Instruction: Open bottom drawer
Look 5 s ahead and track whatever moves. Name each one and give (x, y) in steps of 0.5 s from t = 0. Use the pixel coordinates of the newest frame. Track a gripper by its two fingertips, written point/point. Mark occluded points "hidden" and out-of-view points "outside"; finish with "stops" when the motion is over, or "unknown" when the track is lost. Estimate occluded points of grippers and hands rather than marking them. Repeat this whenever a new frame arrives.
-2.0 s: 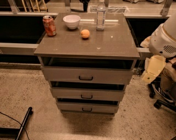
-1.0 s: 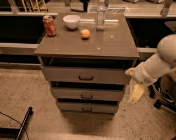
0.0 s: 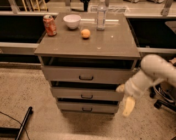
robot gripper with yellow fingers: (116, 90)/(125, 116) (124, 102)/(127, 127) (123, 105)/(124, 130) (118, 104)/(118, 129) (113, 104)/(112, 128) (110, 105)/(107, 129) (107, 107)/(101, 130) (108, 105)/(102, 127) (108, 103)/(102, 125) (108, 102)/(103, 123) (107, 100)/(103, 121)

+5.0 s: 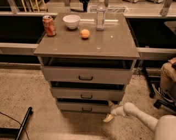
grey drawer with black handle: (87, 106) (87, 106) (87, 106) (87, 106) (87, 107) (86, 110) (86, 112) (86, 113) (86, 113) (86, 113) (86, 116)
robot gripper with yellow fingers: (107, 100)/(103, 121) (105, 101)/(102, 122) (105, 102)/(103, 122) (104, 103)/(102, 117) (103, 105)/(103, 115) (102, 110)/(103, 121) (102, 114)/(105, 132) (103, 111)/(105, 133) (102, 110)/(105, 134) (103, 117)/(105, 134) (102, 122)/(105, 135)

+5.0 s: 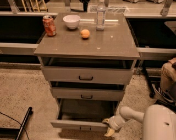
grey drawer with black handle: (86, 116) (86, 117) (86, 118) (86, 118) (86, 118) (85, 119) stops
robot gripper with yellow fingers: (102, 122)/(105, 135) (102, 120)/(104, 131) (102, 118)/(104, 127) (102, 118)/(103, 124) (101, 121)/(102, 123) (99, 126)/(100, 129) (98, 129)/(99, 131) (100, 131)/(101, 133) (101, 131)/(102, 133) (101, 128)/(102, 130) (99, 126)/(100, 128)

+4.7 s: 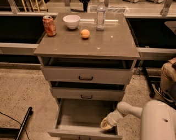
robot gripper with yellow fingers: (101, 126)/(102, 128) (99, 126)/(100, 129) (97, 128)/(98, 130) (97, 129)/(98, 131) (98, 131)/(99, 133) (98, 132)/(99, 134) (98, 133)/(99, 135) (98, 134)/(99, 136) (99, 134)/(99, 136) (99, 133)/(100, 135) (100, 131)/(101, 133)

